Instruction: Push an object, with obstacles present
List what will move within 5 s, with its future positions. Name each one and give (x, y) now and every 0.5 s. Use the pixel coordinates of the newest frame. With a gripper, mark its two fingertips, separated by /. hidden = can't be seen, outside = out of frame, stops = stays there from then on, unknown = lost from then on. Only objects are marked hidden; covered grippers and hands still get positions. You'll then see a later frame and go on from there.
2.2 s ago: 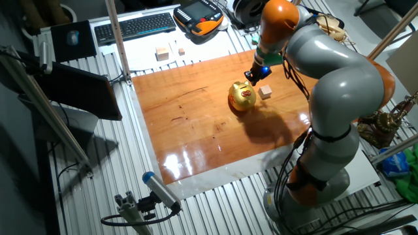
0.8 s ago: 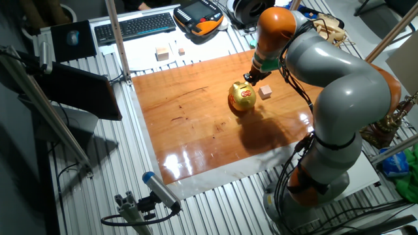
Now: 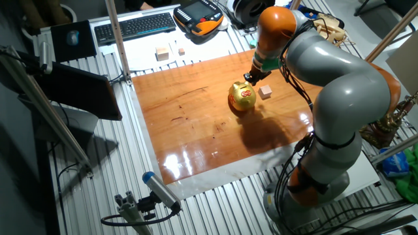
gripper: (253, 84)/(253, 84) (253, 84)/(253, 84) (253, 85)/(253, 85) (251, 78)/(251, 78) (257, 78)/(257, 78) (261, 84)/(261, 84) (262, 89)/(262, 89) (264, 93)/(264, 93) (267, 93)/(267, 93) stops

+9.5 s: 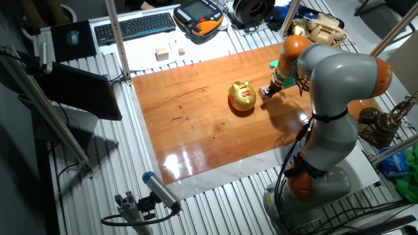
small wooden cube: (265, 92) (265, 92) (264, 90) (262, 88) (261, 86) stops
gripper: (268, 97)/(268, 97) (267, 96)/(267, 96) (267, 94)/(267, 94) (265, 91)/(265, 91) (264, 89)/(264, 89) stops

